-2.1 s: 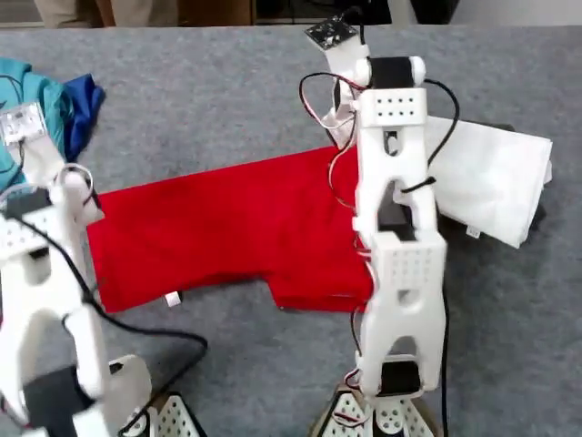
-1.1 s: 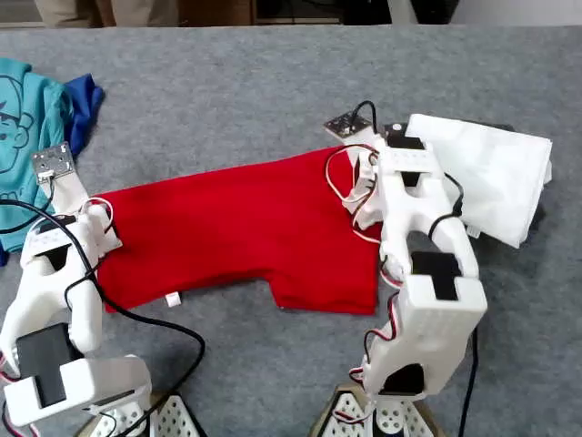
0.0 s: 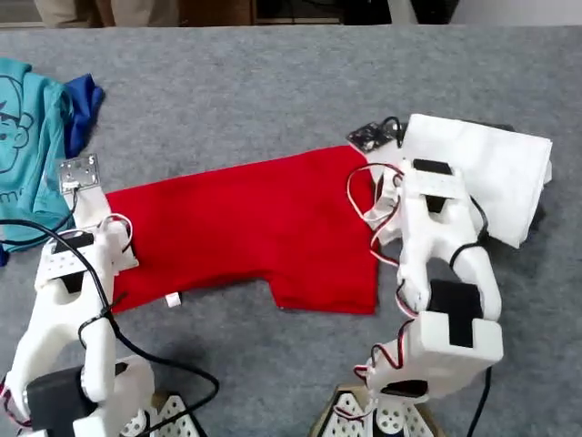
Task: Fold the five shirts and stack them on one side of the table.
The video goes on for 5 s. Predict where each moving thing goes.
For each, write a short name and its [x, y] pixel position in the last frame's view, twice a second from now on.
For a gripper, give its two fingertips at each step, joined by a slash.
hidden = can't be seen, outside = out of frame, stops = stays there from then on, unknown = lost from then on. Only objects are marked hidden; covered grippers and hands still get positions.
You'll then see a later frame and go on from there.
red shirt: [249, 231] [249, 231] [249, 231] [249, 231] [249, 231] [249, 231] [249, 231] [249, 230] [244, 227] [239, 222] [234, 218]
right gripper: [384, 237]/[390, 233] [382, 249]/[389, 244] [366, 272]/[370, 262] [345, 298]/[347, 282] [325, 323]/[325, 301] [320, 315]/[320, 300] [322, 306]/[322, 297] [323, 281]/[324, 274] [313, 224]/[314, 218] [314, 184]/[316, 177] [326, 165]/[329, 157]

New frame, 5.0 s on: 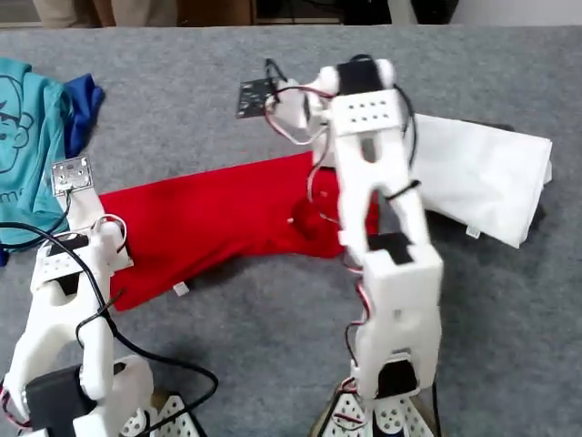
left gripper: [125, 264]/[118, 266] [125, 264]/[118, 266] [125, 264]/[118, 266] [125, 264]/[118, 266] [125, 264]/[118, 266] [125, 264]/[118, 266] [125, 264]/[118, 266] [125, 265]/[118, 267] [125, 265]/[118, 267] [123, 264]/[116, 266] [107, 249]/[95, 255]
right gripper: [326, 165]/[329, 157] [339, 213]/[342, 206] [346, 240]/[348, 233] [369, 221]/[372, 214] [350, 208]/[353, 201] [330, 195]/[334, 189] [310, 187]/[314, 180] [285, 195]/[290, 189] [305, 180]/[310, 174] [341, 185]/[346, 180] [358, 192]/[363, 187]

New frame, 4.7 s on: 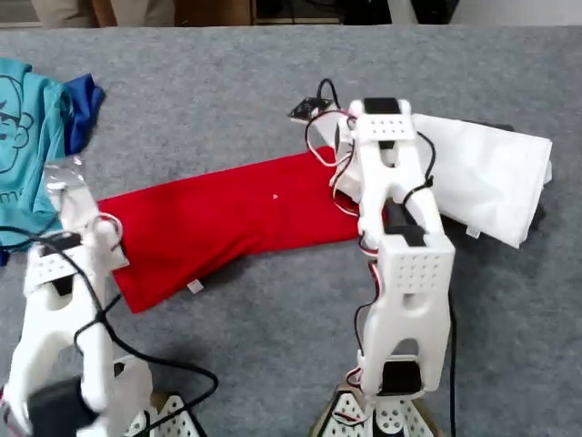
red shirt: [239, 217] [239, 217] [239, 217] [239, 217] [239, 217] [239, 217] [239, 216] [239, 214] [264, 206] [289, 200] [299, 197]
left gripper: [122, 263]/[115, 265] [96, 240]/[82, 249] [114, 247]/[85, 259] [121, 257]/[89, 268] [120, 251]/[89, 263] [128, 255]/[100, 265] [128, 255]/[109, 261] [121, 244]/[113, 246] [180, 214]/[173, 215] [272, 199]/[265, 197] [320, 195]/[313, 194]
right gripper: [352, 197]/[356, 191] [363, 189]/[367, 184] [370, 230]/[375, 225] [370, 232]/[375, 227] [370, 232]/[375, 227] [370, 232]/[375, 227] [371, 229]/[375, 223] [371, 208]/[376, 203] [431, 131]/[438, 127] outside outside

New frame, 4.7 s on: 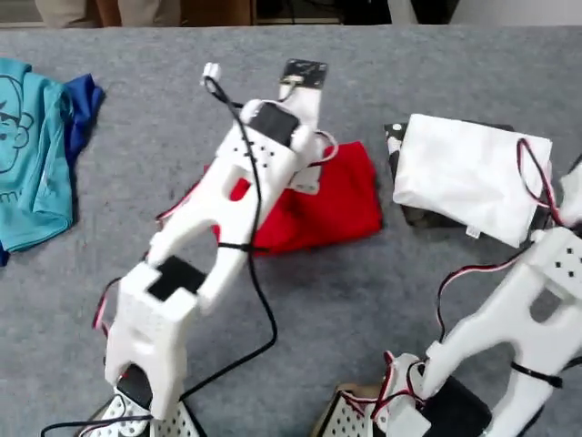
red shirt: [295, 198] [302, 197] [309, 195] [311, 194] stops
left gripper: [305, 194]/[297, 192] [331, 196]/[324, 195] [358, 199]/[350, 197] [365, 201]/[358, 199] [370, 199]/[358, 197] [376, 196]/[357, 194] [290, 152]/[274, 152] [219, 126]/[205, 128] [197, 178]/[186, 180] [188, 217]/[179, 218] [188, 217]/[179, 218]
right gripper: outside outside outside outside outside outside outside [366, 183]/[373, 177] [353, 168]/[359, 163] [346, 157]/[352, 153] [325, 164]/[331, 158]

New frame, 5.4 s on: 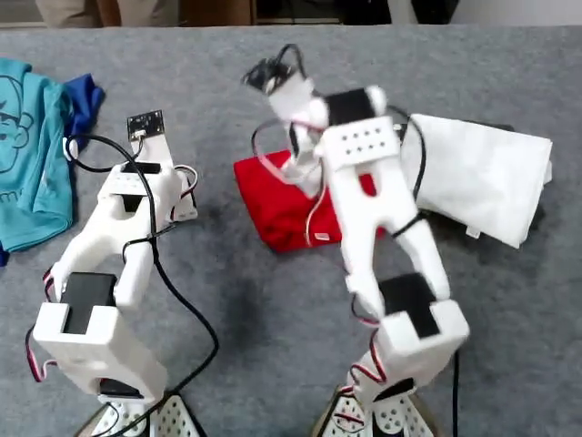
red shirt: [311, 190] [311, 188] [311, 188] [311, 188] [311, 188] [311, 188] [311, 188] [316, 190] [318, 189] [322, 189] [324, 189]
left gripper: [188, 217]/[179, 218] [188, 217]/[179, 218] [188, 217]/[179, 218] [188, 217]/[179, 218] [188, 216]/[179, 218] [188, 213]/[179, 215] [188, 213]/[179, 215] [188, 213]/[179, 215] [188, 212]/[179, 214] [257, 181]/[248, 182] [268, 188]/[259, 189]
right gripper: [303, 186]/[309, 180] [293, 225]/[298, 219] [286, 225]/[291, 219] [298, 234]/[304, 229] [305, 241]/[310, 235] [289, 232]/[295, 227] [281, 221]/[286, 216] [311, 248]/[316, 242] [335, 208]/[340, 203] [375, 200]/[380, 195] [372, 178]/[377, 172]

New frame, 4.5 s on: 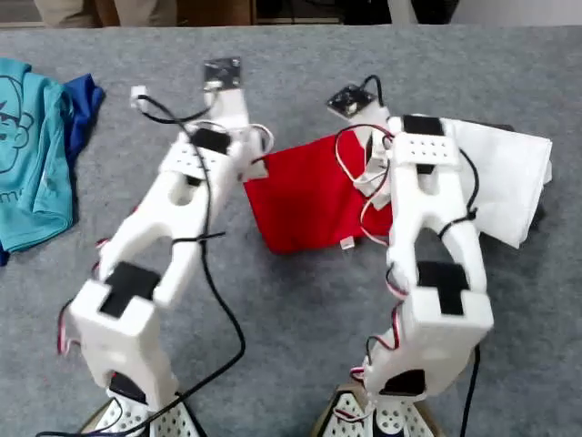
left gripper: [257, 181]/[248, 182] [268, 188]/[259, 189] [279, 196]/[270, 196] [281, 211]/[272, 211] [276, 232]/[267, 232] [277, 249]/[268, 249] [286, 262]/[277, 261] [280, 253]/[271, 252] [263, 227]/[254, 227] [285, 246]/[276, 246] [274, 198]/[265, 199]
right gripper: [375, 200]/[380, 195] [372, 178]/[377, 172] [369, 155]/[375, 150] [366, 145]/[373, 140] [364, 143]/[370, 138] [362, 145]/[368, 141] [359, 153]/[365, 148] [359, 153]/[366, 148] [362, 146]/[368, 141] [362, 151]/[368, 147] [382, 126]/[388, 122]

